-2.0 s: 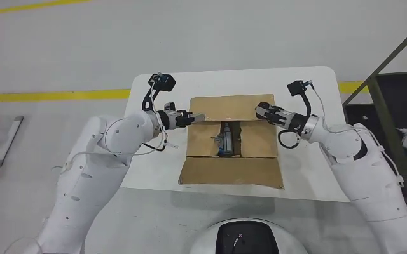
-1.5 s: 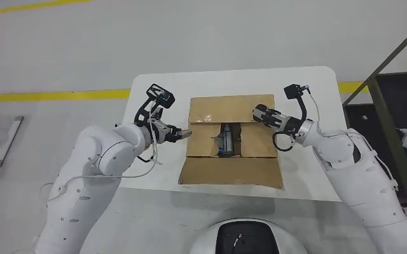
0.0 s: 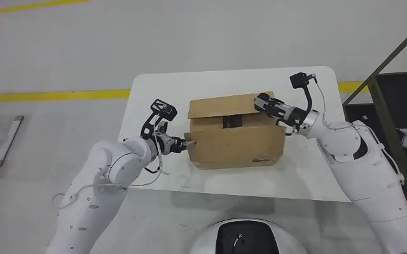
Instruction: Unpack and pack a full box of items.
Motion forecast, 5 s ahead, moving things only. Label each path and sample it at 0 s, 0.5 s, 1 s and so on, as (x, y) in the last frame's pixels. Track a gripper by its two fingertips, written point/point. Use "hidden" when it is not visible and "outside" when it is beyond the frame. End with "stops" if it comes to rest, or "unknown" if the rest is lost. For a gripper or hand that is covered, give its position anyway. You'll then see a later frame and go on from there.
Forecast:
clear tape strip: hidden hidden hidden hidden hidden (181, 134) (181, 134) (181, 134) (181, 134) (175, 131) (162, 124)
robot's left gripper: (164, 127)/(196, 145) (164, 126)/(196, 140) (164, 125)/(196, 138) (165, 125)/(197, 138) (159, 126)/(192, 136) (148, 137)/(182, 147) (147, 136)/(180, 149) (152, 130)/(182, 144) (159, 130)/(178, 139) (164, 130)/(165, 130) (151, 118)/(151, 118)
robot's right gripper: (254, 100)/(254, 100) (241, 112)/(241, 112) (244, 104)/(245, 104) (237, 116)/(237, 116) (235, 124)/(235, 124) stops

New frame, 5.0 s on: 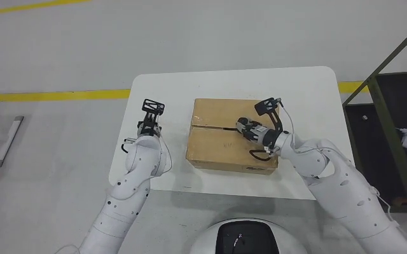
clear tape strip: (162, 124) (171, 109) (183, 96) (201, 89) (226, 94) (236, 102) (235, 109) (234, 115) (234, 117) stops
robot's left gripper: (151, 118)/(151, 118) (149, 95)/(166, 101) (150, 80)/(183, 93) (172, 69)/(206, 86) (200, 75)/(230, 95) (227, 86)/(260, 118) (193, 87)/(229, 113) (169, 100)/(207, 118) stops
robot's right gripper: (236, 124)/(236, 124) (236, 125)/(236, 125) (238, 124)/(238, 124) (246, 112)/(246, 112) (271, 106)/(272, 106) (286, 104)/(286, 104) (291, 95)/(301, 102) (287, 94)/(298, 103) (264, 98)/(279, 106) (257, 103)/(271, 108) (252, 111)/(263, 111)

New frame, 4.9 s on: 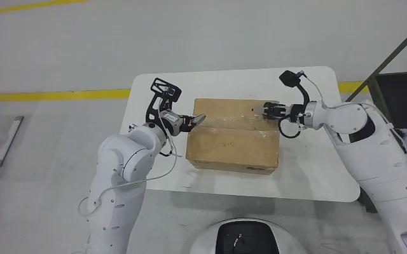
clear tape strip: (233, 119) (232, 121) (225, 115) (222, 110) (222, 109) (230, 118) (235, 123) (237, 125) stops
robot's left gripper: (169, 100)/(207, 118) (170, 105)/(207, 123) (163, 117)/(198, 133) (165, 124)/(198, 141) (164, 128)/(197, 143) (164, 129)/(197, 142) (164, 127)/(198, 141) (164, 110)/(198, 124) (205, 107)/(207, 108) (214, 114)/(214, 114) (214, 119)/(214, 119)
robot's right gripper: (252, 110)/(265, 112) (257, 113)/(257, 113) (253, 102)/(253, 102) (247, 92)/(247, 92) (247, 89)/(247, 89) (261, 106)/(261, 106) (271, 122)/(271, 122) (268, 122)/(268, 122) (271, 123)/(271, 123) stops

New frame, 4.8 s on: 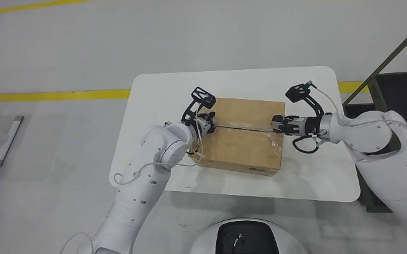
robot's left gripper: (214, 117)/(215, 118) (215, 118)/(217, 120) (221, 122)/(224, 124) (223, 124)/(226, 126) (220, 119)/(233, 130) (192, 105)/(226, 127) (160, 115)/(170, 117) (158, 114)/(179, 118) (156, 110)/(193, 121) (160, 109)/(197, 121) (162, 108)/(199, 120)
robot's right gripper: (271, 125)/(271, 125) (271, 125)/(272, 125) (272, 126)/(272, 126) (269, 129)/(277, 125) (282, 117)/(292, 115) (280, 96)/(280, 96) (225, 111)/(225, 111) (210, 119)/(210, 119) (220, 124)/(220, 124) (234, 123)/(234, 123) (250, 126)/(250, 125)

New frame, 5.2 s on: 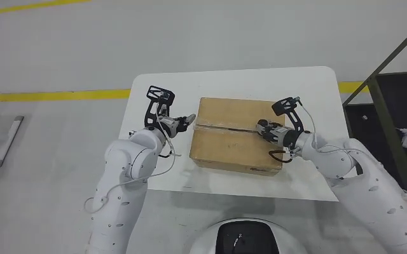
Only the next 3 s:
robot's left gripper: (166, 108)/(197, 118) (164, 107)/(200, 119) (165, 98)/(203, 113) (144, 79)/(192, 95) (141, 85)/(190, 100) (157, 97)/(202, 114) (155, 106)/(200, 120)
robot's right gripper: (256, 126)/(256, 126) (269, 127)/(269, 127) (304, 99)/(305, 99) (349, 92)/(350, 92) (352, 101)/(352, 101) (341, 113)/(341, 113) (337, 121)/(360, 116)

